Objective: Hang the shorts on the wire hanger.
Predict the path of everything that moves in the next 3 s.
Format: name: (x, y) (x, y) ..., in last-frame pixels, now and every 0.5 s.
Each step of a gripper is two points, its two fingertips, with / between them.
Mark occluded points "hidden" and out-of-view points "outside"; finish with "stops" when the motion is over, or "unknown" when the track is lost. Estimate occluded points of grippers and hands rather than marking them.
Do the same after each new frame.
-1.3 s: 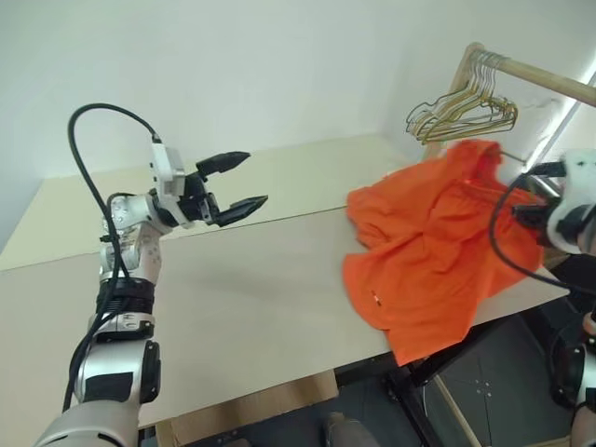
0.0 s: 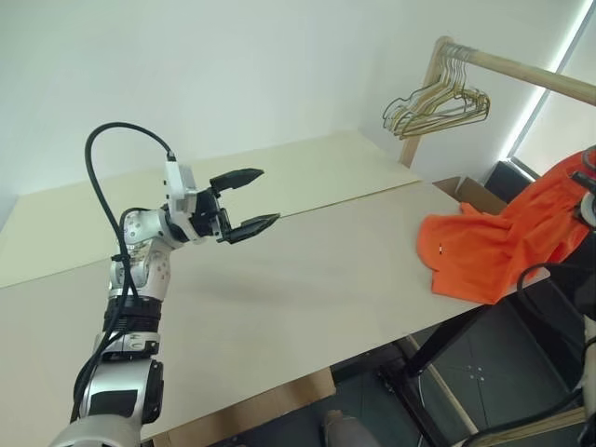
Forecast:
orange shorts: (510, 238) (510, 241) (510, 245) (509, 246) (514, 247) (543, 278) (558, 293)
left gripper: (264, 171)/(280, 215) (260, 170)/(276, 217) (258, 170)/(274, 216) (256, 169)/(273, 214) (233, 180)/(252, 221) (205, 212)/(228, 248) (194, 235)/(219, 267)
right gripper: (587, 181)/(591, 175) (584, 184)/(589, 178) outside (569, 179)/(590, 156) (477, 182)/(502, 149) (386, 215)/(407, 180) (351, 236)/(370, 202)

